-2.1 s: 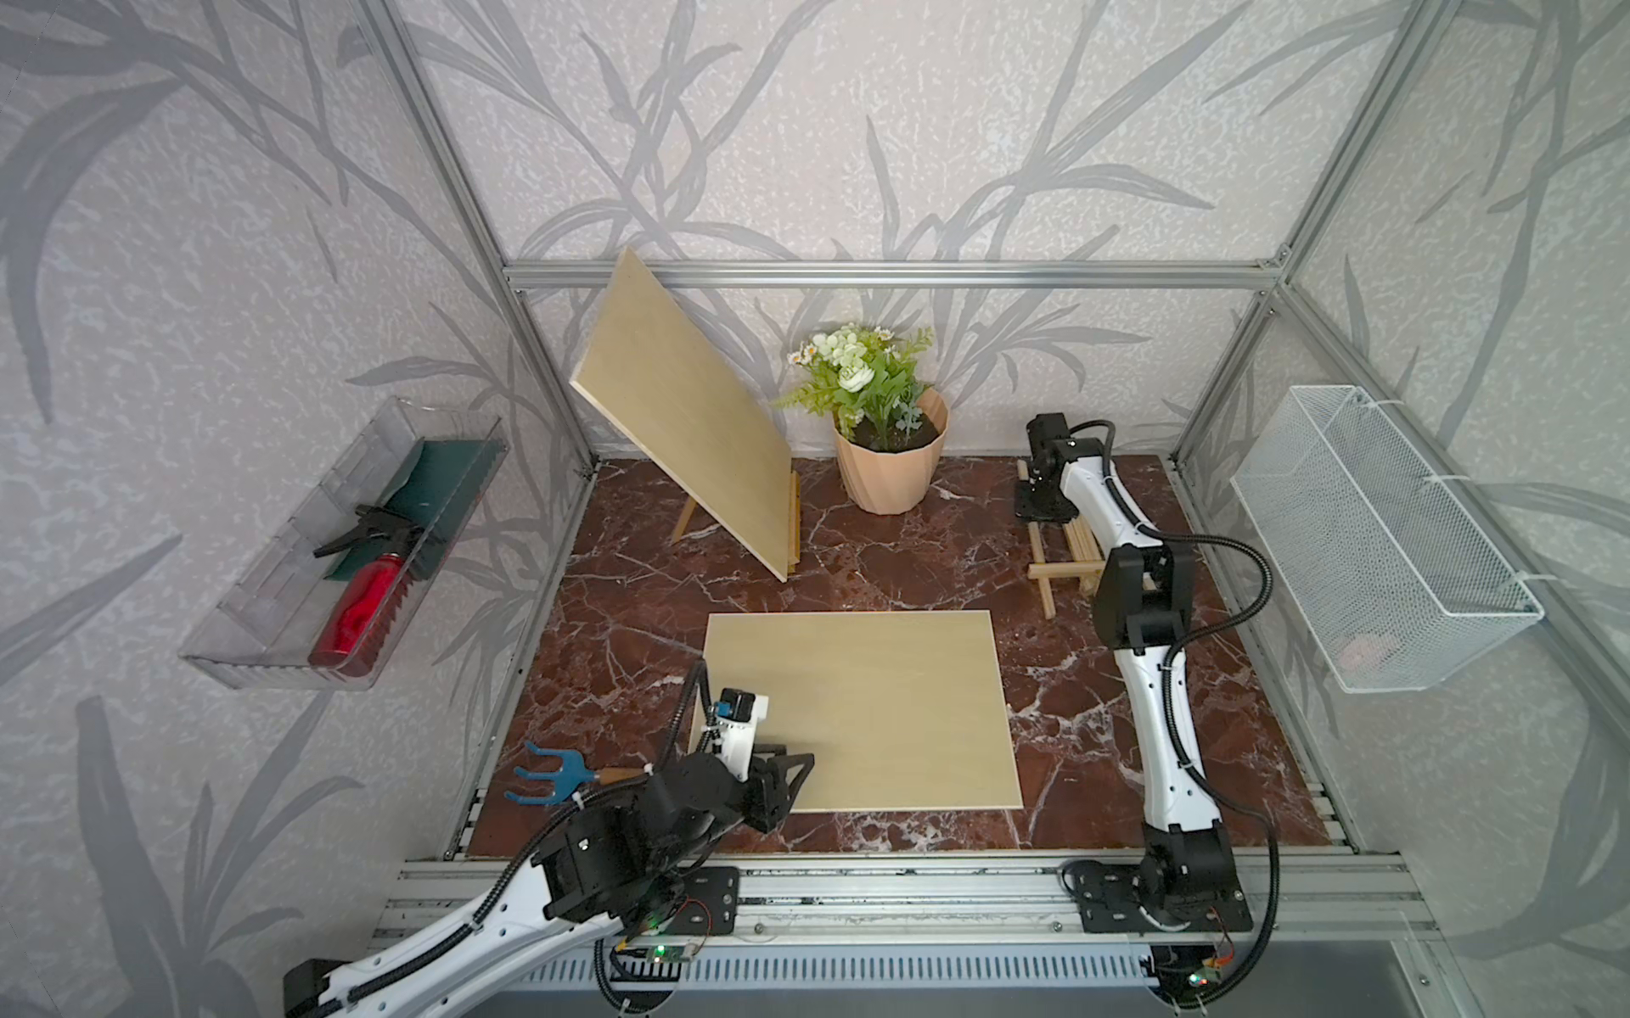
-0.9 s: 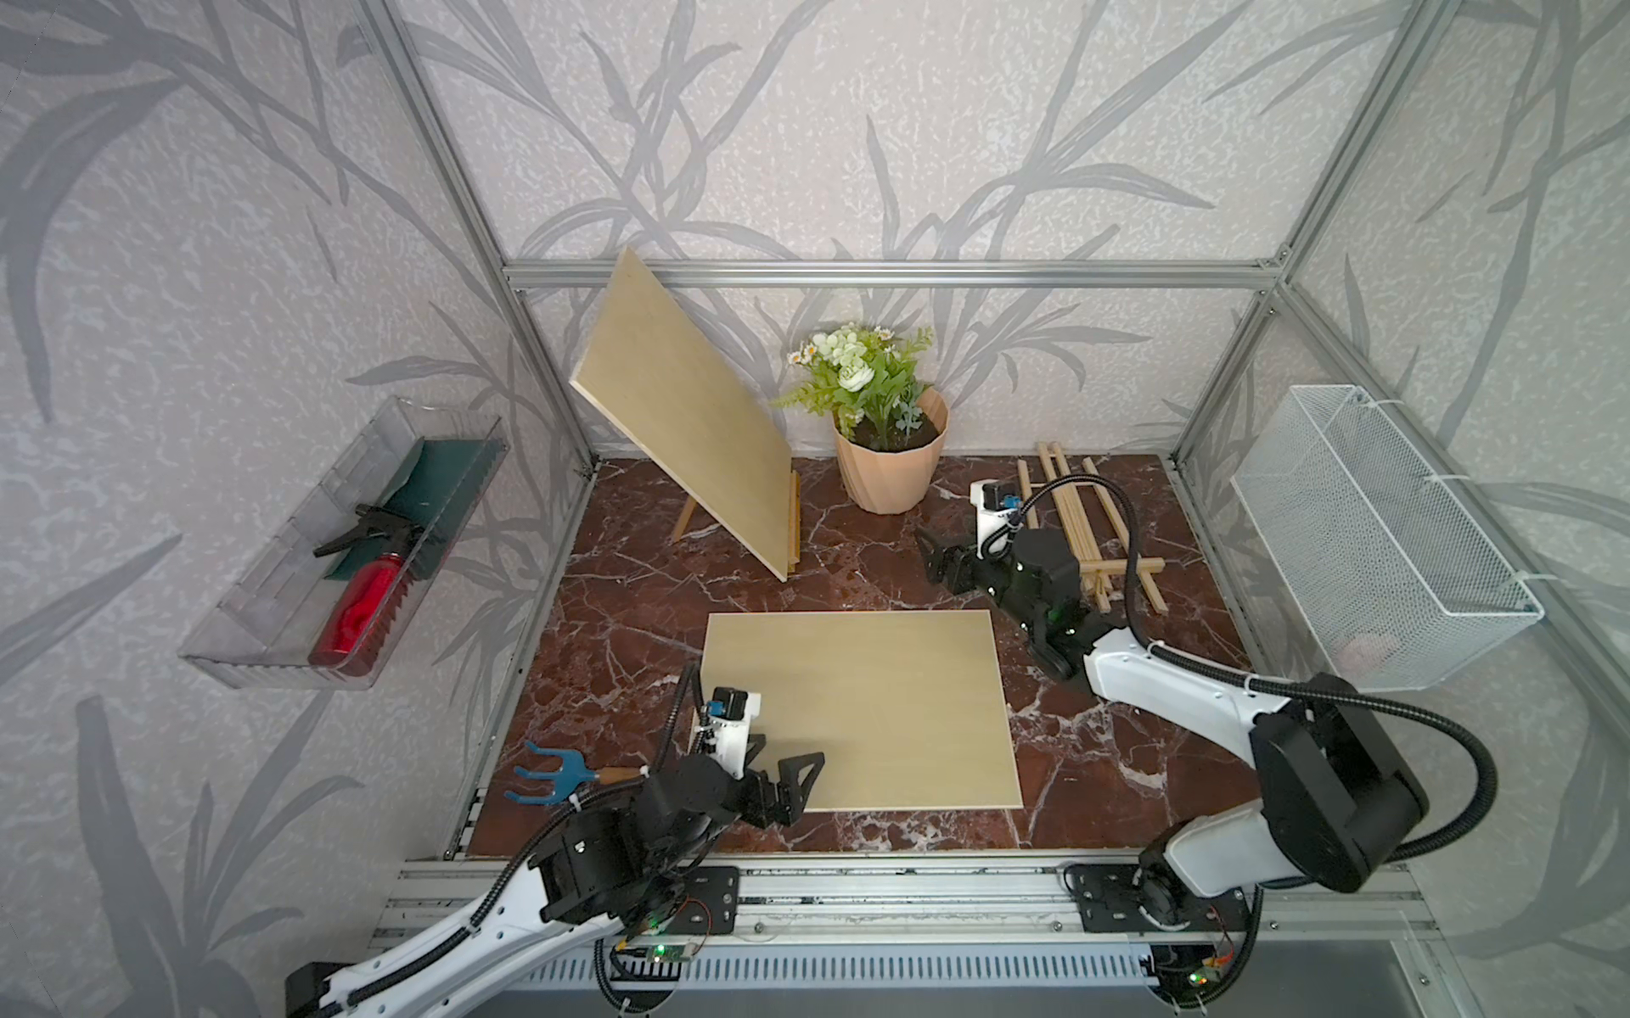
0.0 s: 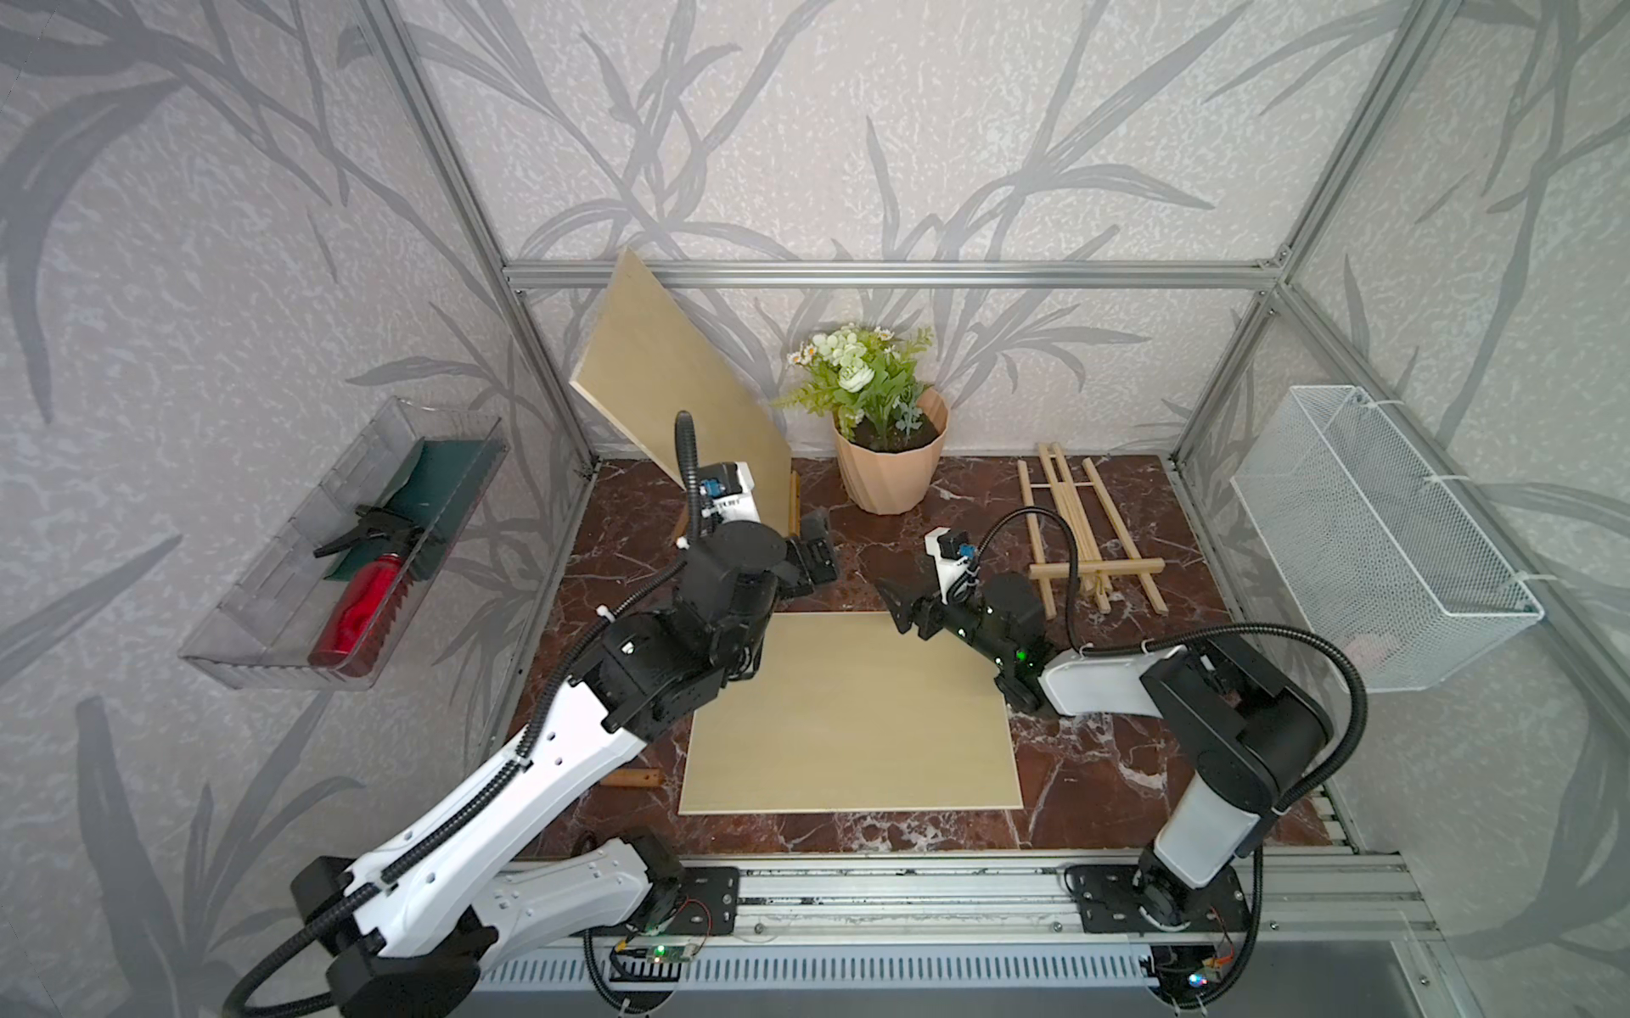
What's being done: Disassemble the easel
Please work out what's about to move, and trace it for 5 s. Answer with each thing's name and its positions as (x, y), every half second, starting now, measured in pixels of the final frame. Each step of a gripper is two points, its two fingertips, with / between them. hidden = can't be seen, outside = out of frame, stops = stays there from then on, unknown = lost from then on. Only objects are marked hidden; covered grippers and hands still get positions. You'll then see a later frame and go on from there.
robot's left gripper: (746, 531)/(823, 515) (624, 504)/(698, 466) (615, 473)/(676, 435) (646, 445)/(685, 426) (648, 439)/(675, 427) (652, 430)/(668, 423) (653, 430)/(659, 428) stops

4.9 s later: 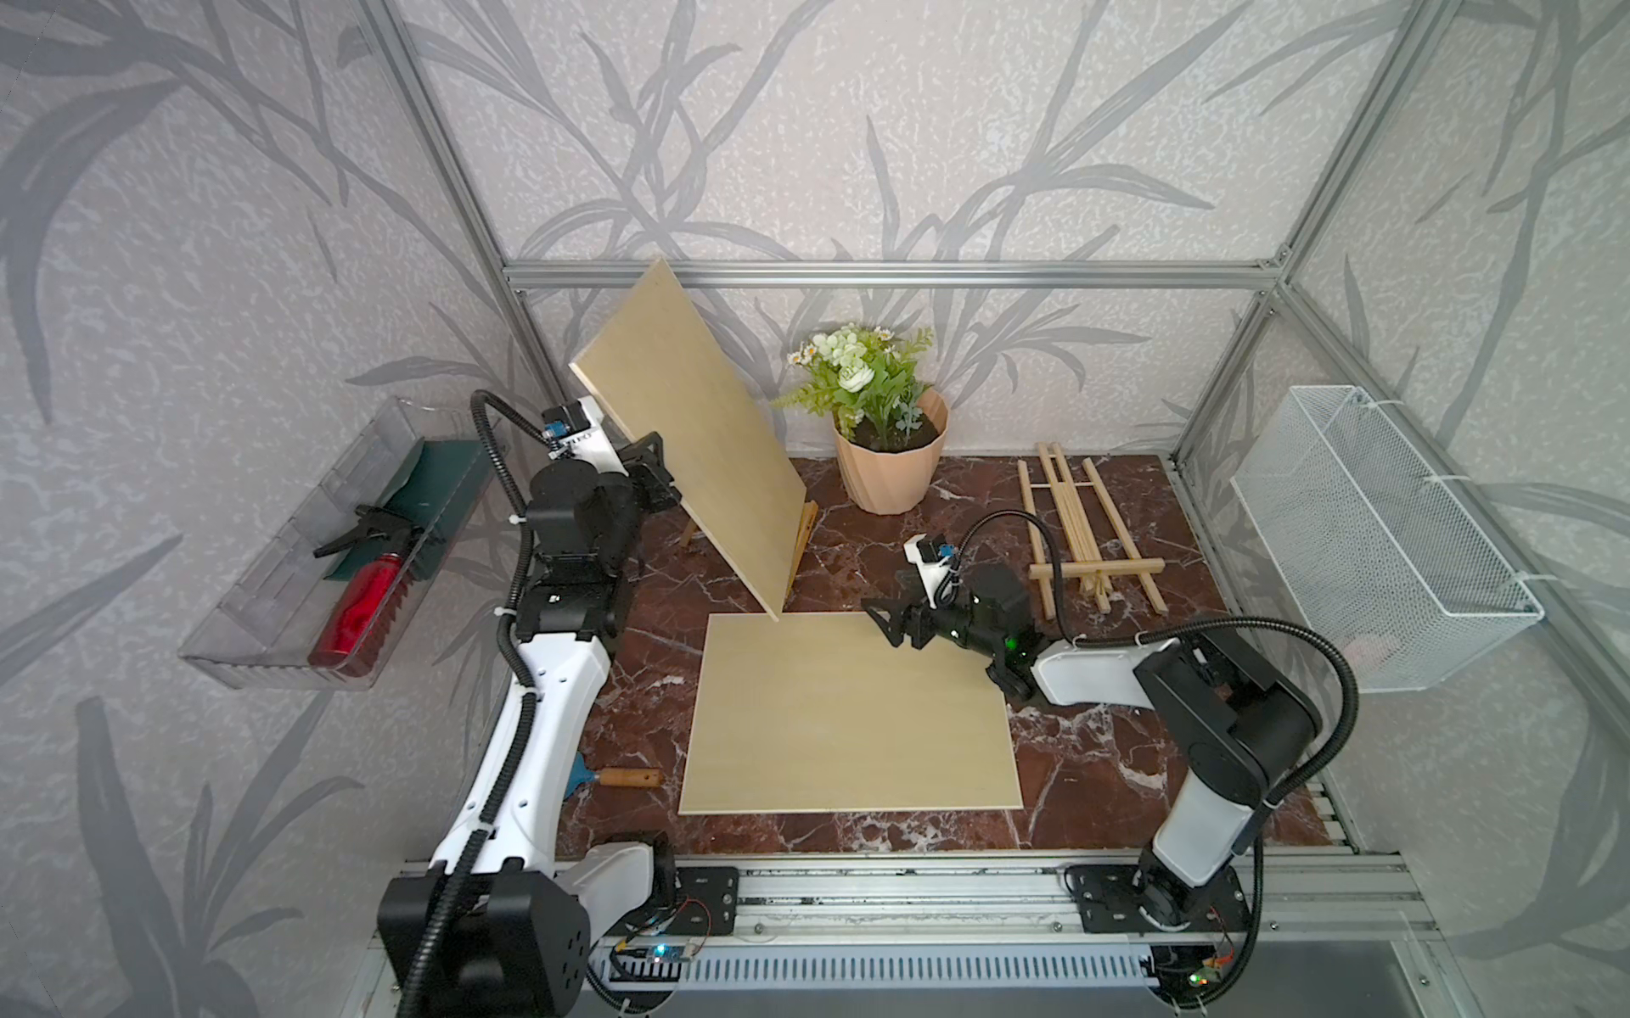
light plywood board: (703, 435) (700, 435) (697, 441) (700, 448) (708, 455) (718, 454) (728, 452) (740, 447) (761, 433) (785, 437) (807, 439)
robot's left gripper: (645, 436)/(651, 434) (637, 418)/(643, 417) (625, 406)/(631, 404) (622, 394)/(628, 392) (618, 391)/(623, 389) (604, 389)/(610, 386) (624, 389)/(629, 386) (630, 391)/(635, 388) (628, 400)/(631, 397) (642, 433)/(643, 431) (648, 445)/(649, 442)
robot's right gripper: (863, 601)/(895, 575) (861, 602)/(892, 576) (859, 601)/(889, 575) (859, 602)/(888, 577) (858, 603)/(886, 579) (871, 621)/(881, 626) (820, 616)/(822, 631) (818, 591)/(816, 607) (884, 561)/(876, 573) (921, 550)/(915, 559) (940, 540)/(935, 544)

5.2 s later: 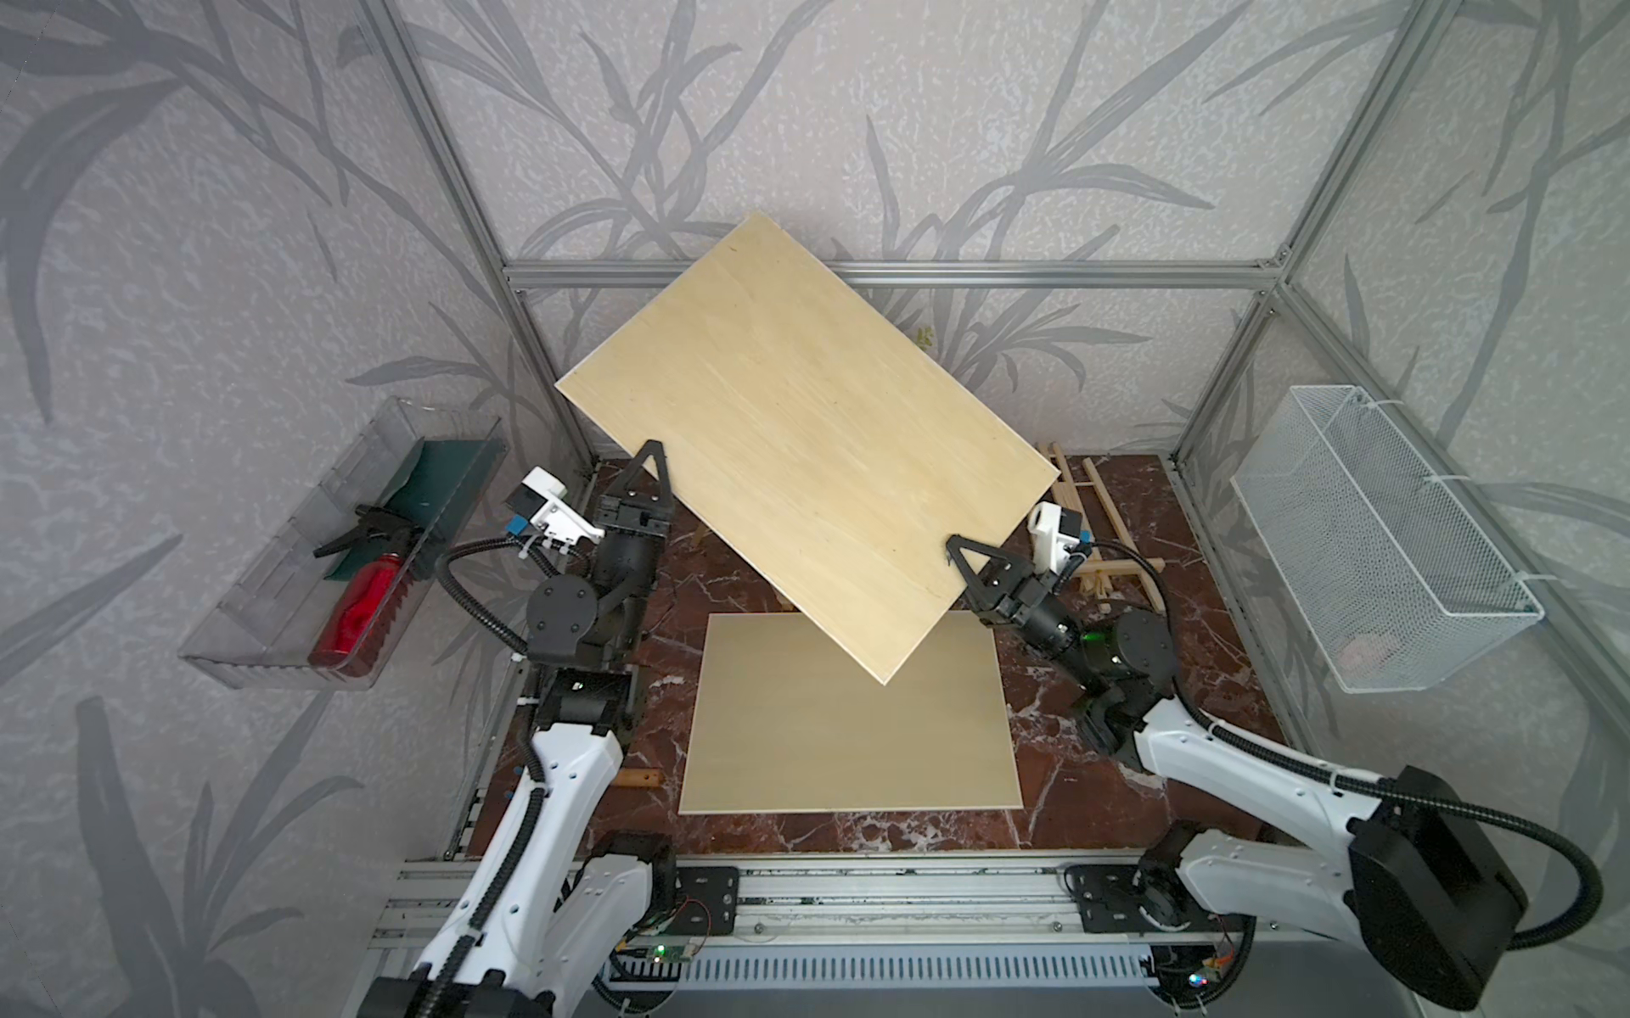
light plywood board: (815, 440) (823, 440) (835, 438) (871, 482) (907, 526) (938, 579) (968, 636) (979, 678) (954, 687) (927, 667) (918, 653)
robot's left gripper: (656, 448)/(656, 446) (667, 450)/(667, 447) (679, 453)/(679, 450) (697, 471)/(707, 462) (712, 499)/(737, 483) (705, 534)/(747, 513) (695, 599)/(753, 579) (685, 639)/(750, 627) (697, 643)/(762, 637) stops
robot's right gripper: (950, 539)/(945, 541) (952, 537)/(950, 539) (959, 530)/(957, 531) (961, 546)/(959, 547) (1019, 601)/(1016, 602) (1059, 626)/(1057, 629) (1059, 675)/(1059, 678) (1085, 701)/(1088, 705) (1045, 689)/(1048, 693) (1030, 647)/(1031, 652) (1022, 632)/(1023, 636)

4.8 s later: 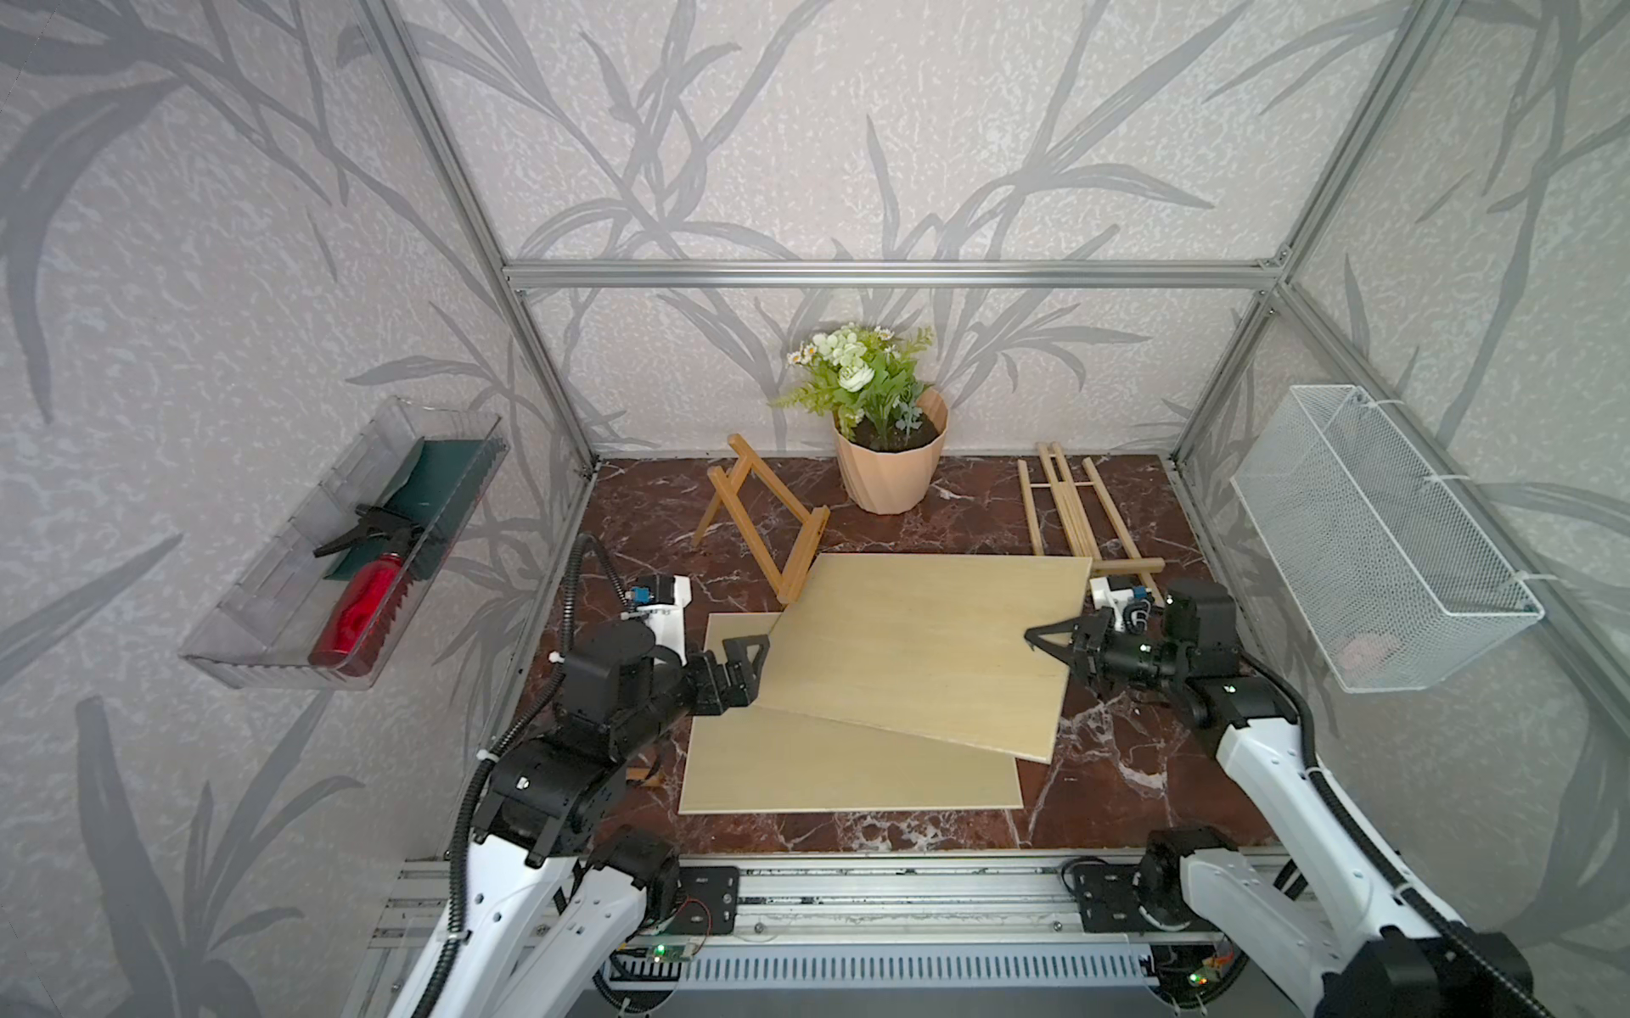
light plywood board: (919, 649) (917, 662) (916, 684) (897, 688) (878, 681) (864, 677) (854, 678) (854, 686) (857, 696) stops
robot's right gripper: (1024, 634)/(1025, 638) (1025, 644)/(1026, 648) (1022, 666)/(1023, 670) (1003, 665)/(1004, 669) (984, 654)/(985, 658) (966, 652)/(968, 656) (958, 652)/(959, 655) (957, 654)/(958, 657) (963, 669)/(964, 672) (977, 673)/(977, 676) (977, 674)/(977, 679)

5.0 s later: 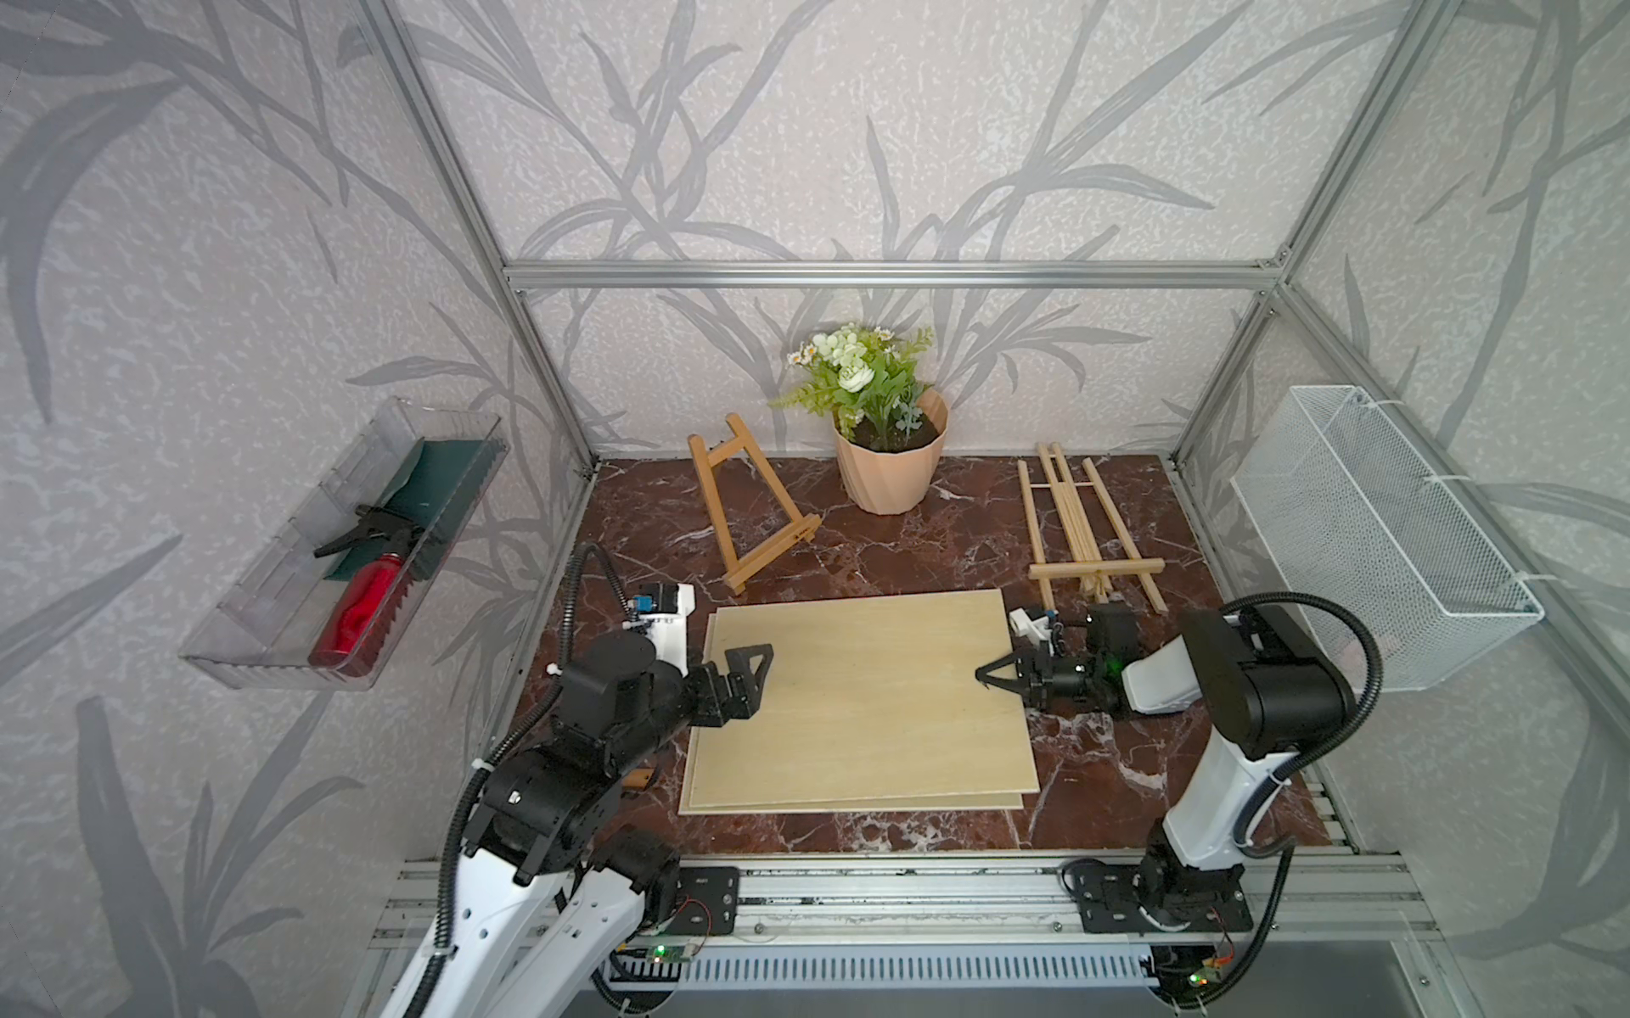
robot's right gripper: (977, 674)/(977, 679) (979, 671)/(988, 687) (988, 688)/(1012, 703) (1015, 689)/(1052, 695) (894, 609)/(929, 595) (745, 555)/(776, 538) (705, 544)/(735, 526) (709, 546)/(731, 532) stops

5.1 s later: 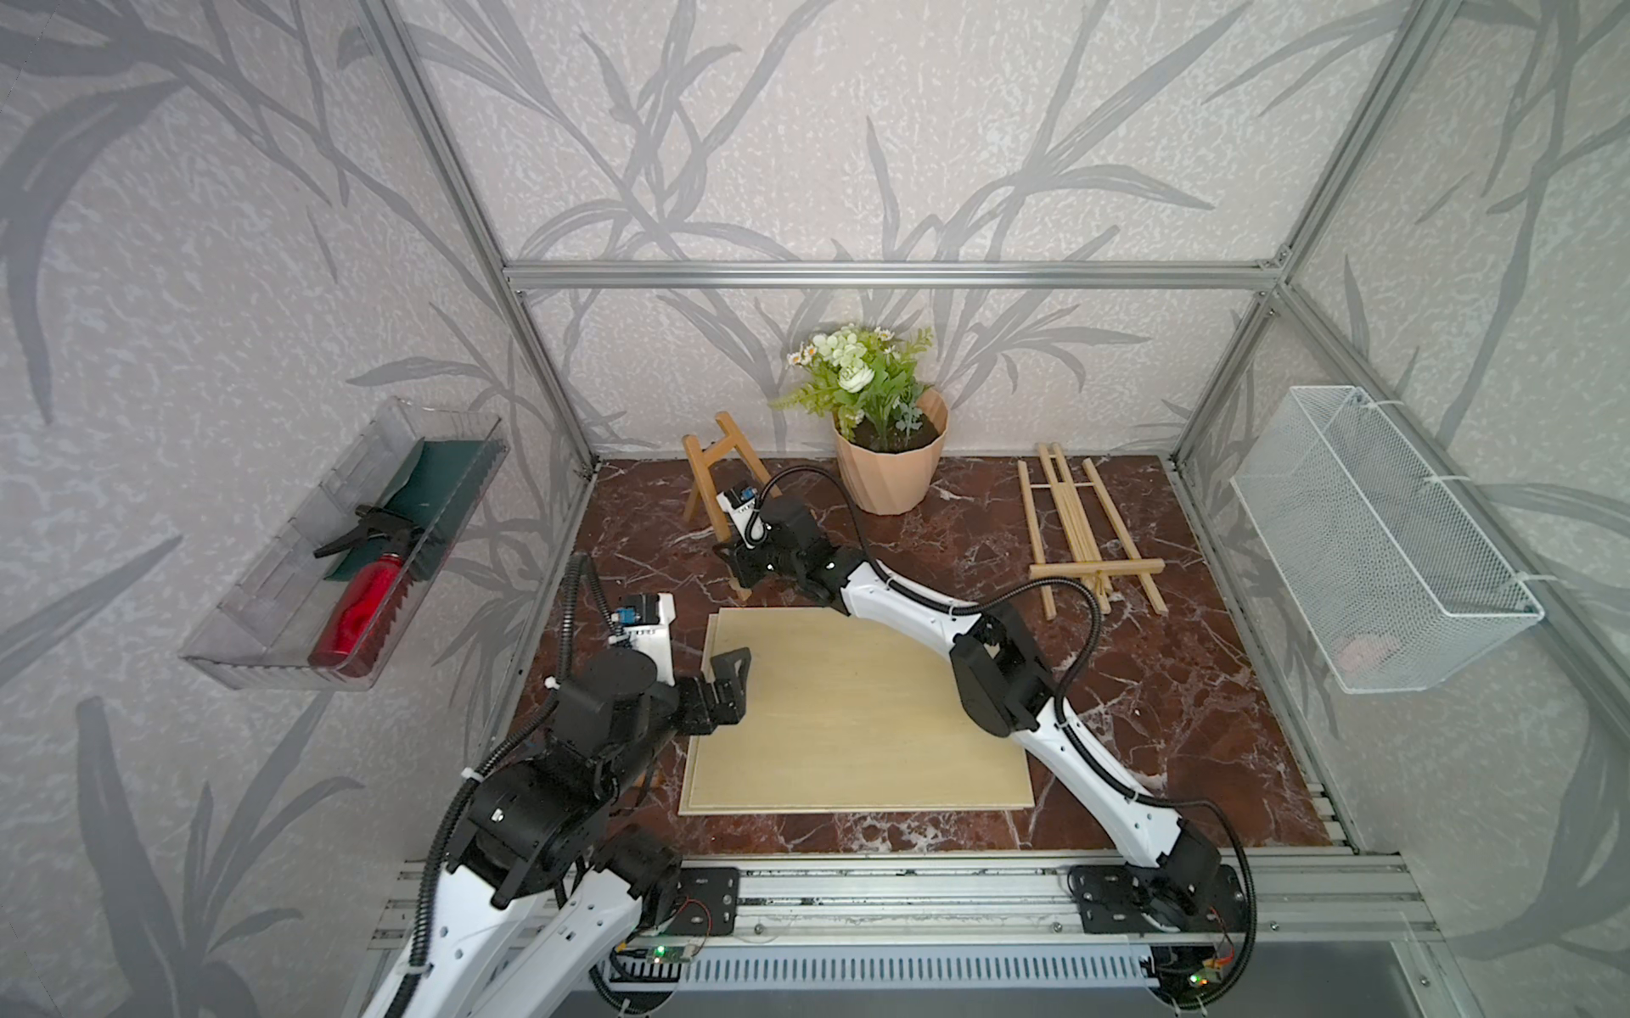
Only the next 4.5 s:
orange-brown wooden easel: (746, 501) (769, 478) (790, 496) (792, 505) (800, 505) (811, 502) (821, 498) (828, 494) stops
robot's left gripper: (674, 656)/(747, 652) (654, 653)/(724, 641) (629, 648)/(684, 631) (633, 563)/(665, 552) (645, 505)/(669, 497) (680, 508)/(682, 507) (772, 529)/(774, 528) (809, 521)/(811, 519) stops
robot's right gripper: (713, 546)/(721, 540) (746, 520)/(754, 514) (783, 547)/(788, 540) (790, 565)/(790, 557) (797, 572)/(795, 563) (815, 554)/(811, 546) (813, 556)/(810, 548) (817, 549)/(814, 542) stops

